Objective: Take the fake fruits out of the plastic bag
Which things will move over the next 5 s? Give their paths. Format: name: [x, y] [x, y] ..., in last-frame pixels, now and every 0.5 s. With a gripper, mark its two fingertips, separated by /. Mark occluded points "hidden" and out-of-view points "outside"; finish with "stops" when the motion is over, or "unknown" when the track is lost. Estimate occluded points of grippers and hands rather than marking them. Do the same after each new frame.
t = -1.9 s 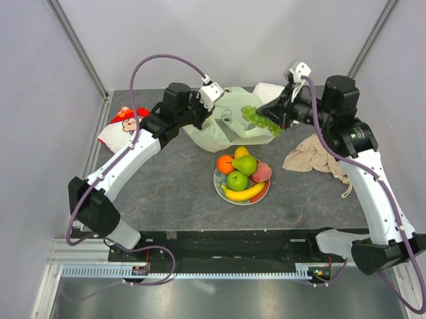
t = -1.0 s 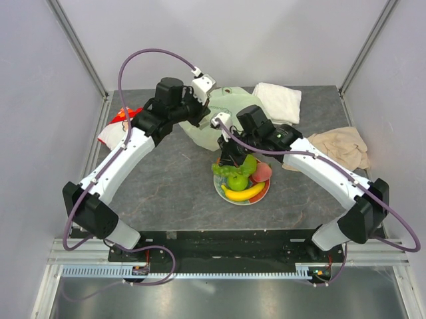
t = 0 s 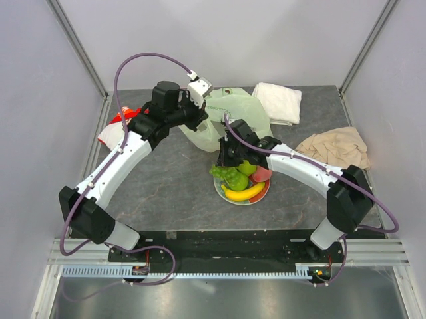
green grape bunch: [225, 174] [228, 179] [230, 182] [225, 187] [207, 199] [206, 199] [206, 199] [206, 199] [206, 199] [207, 197] [208, 183]
robot's left gripper: [208, 115]/[208, 115] [208, 119]/[208, 119] [207, 121]/[207, 121] [207, 121]/[207, 121] [208, 121]/[208, 121] [181, 98]/[202, 114] [174, 162]/[179, 190] [199, 191]/[190, 211] [209, 187]/[202, 199] [208, 192]/[208, 192] [214, 174]/[214, 174]
robot's right gripper: [218, 165]/[218, 165] [220, 169]/[220, 169] [222, 172]/[222, 172] [218, 172]/[225, 172] [212, 171]/[220, 170] [208, 169]/[219, 159] [238, 137]/[251, 130] [253, 119]/[269, 116] [261, 118]/[277, 117] [266, 115]/[282, 116] [268, 114]/[285, 115]

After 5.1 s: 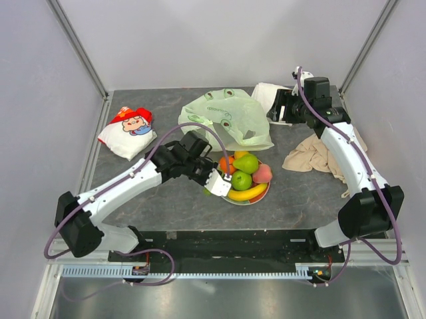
green grape bunch: [208, 181] [219, 177] [225, 178] [225, 182] stops
robot's left gripper: [215, 174]/[215, 174] [223, 169]/[223, 169] [224, 167]/[224, 167] [223, 174]/[223, 174] [223, 178]/[223, 178] [221, 175]/[225, 184] [219, 149]/[226, 167] [193, 97]/[210, 113] [198, 116]/[209, 133] [201, 134]/[209, 151] [208, 120]/[217, 142]
robot's right gripper: [268, 114]/[285, 115] [270, 114]/[287, 115] [270, 114]/[287, 115] [271, 114]/[288, 115] [270, 115]/[288, 116] [270, 116]/[286, 117] [264, 108]/[281, 107] [228, 118]/[240, 114] [219, 125]/[227, 125] [212, 136]/[223, 137] [210, 121]/[226, 121]

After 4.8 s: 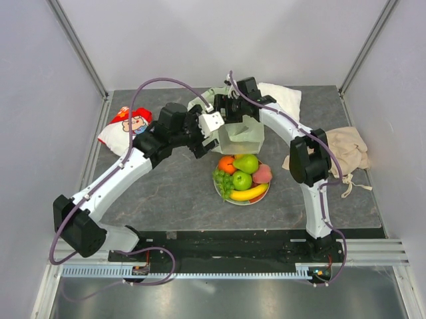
pale green plastic bag: [228, 122] [227, 121] [226, 122] [226, 127] [225, 127] [220, 130] [220, 130] [220, 130] [216, 127] stops
robot's left gripper: [203, 123]/[214, 145] [212, 135]/[212, 135] [211, 133]/[211, 133] [208, 139]/[208, 139] [209, 140]/[209, 140] [205, 153]/[205, 153] stops
robot's right gripper: [208, 122]/[223, 122] [217, 114]/[233, 114] [218, 101]/[228, 100] [212, 127]/[214, 127] [204, 141]/[207, 140] [208, 119]/[222, 113] [205, 124]/[218, 118] [196, 134]/[208, 131] [197, 124]/[212, 117] [203, 120]/[219, 111] [210, 122]/[218, 116]

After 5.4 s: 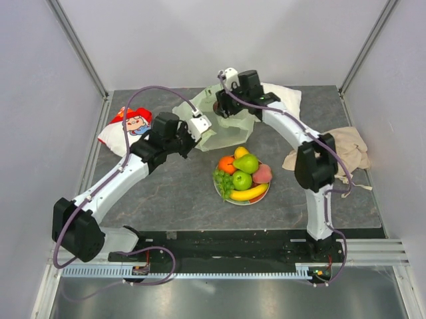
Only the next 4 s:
pale green plastic bag: [216, 119] [216, 114] [217, 111] [217, 110] [215, 113] stops
dark red round fruit: [220, 107] [235, 126] [233, 160] [228, 170] [227, 167] [229, 168] stops
robot's left gripper: [197, 142]/[197, 142] [199, 131]/[199, 131] [201, 125]/[201, 125] [200, 123]/[200, 123] [199, 127]/[199, 127] [199, 127]/[199, 127] [199, 126]/[199, 126] [199, 114]/[202, 117] [182, 97]/[202, 112]
robot's right gripper: [217, 112]/[226, 106] [235, 130]/[242, 123] [236, 168]/[238, 156] [229, 178]/[230, 165] [228, 172]/[230, 160] [229, 176]/[232, 162] [226, 168]/[231, 147] [247, 110]/[267, 100] [263, 98]/[285, 95]

